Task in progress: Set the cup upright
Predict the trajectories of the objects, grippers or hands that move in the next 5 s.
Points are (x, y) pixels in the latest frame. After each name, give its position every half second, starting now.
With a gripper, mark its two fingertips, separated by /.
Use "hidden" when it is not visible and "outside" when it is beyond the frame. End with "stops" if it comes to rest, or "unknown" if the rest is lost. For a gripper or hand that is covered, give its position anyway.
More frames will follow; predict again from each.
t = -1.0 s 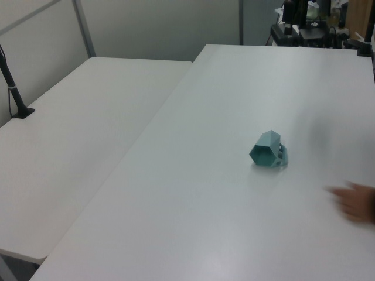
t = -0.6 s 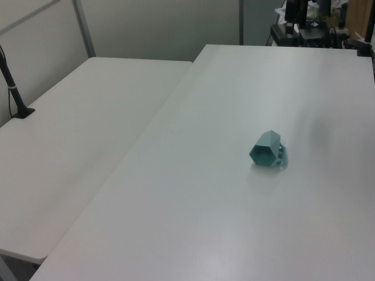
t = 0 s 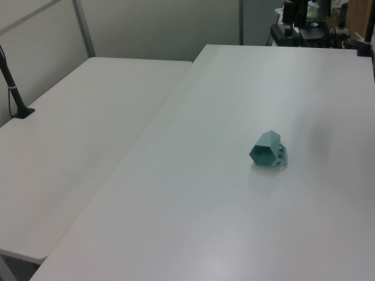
teal hexagonal cup: (268, 149) (268, 149) (268, 149) (268, 149) (268, 149) (268, 149) (268, 149) (268, 149) (268, 149) (267, 148) (259, 140)
gripper: (297, 27)/(288, 36) (276, 52)/(263, 66) (265, 87)/(251, 109) (261, 120)/(250, 145) (266, 132)/(256, 158) (268, 137)/(259, 164) (270, 137)/(263, 162) (269, 136)/(267, 143) (270, 140)/(269, 143) (269, 141)/(269, 141) (261, 134)/(261, 134)

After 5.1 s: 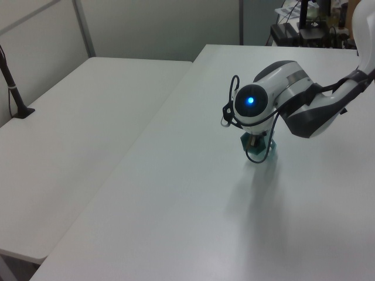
teal hexagonal cup: (258, 139) (253, 133) (249, 124) (239, 123) (235, 128) (237, 135) (240, 134) stops
gripper: (261, 132)/(261, 132) (256, 124)/(256, 124) (253, 114)/(253, 114) (238, 116)/(238, 116) (241, 122)/(241, 122) (242, 129)/(242, 129) (254, 126)/(247, 131) (255, 114)/(243, 123) (256, 101)/(241, 112) (263, 67)/(249, 76) (290, 30)/(285, 40)

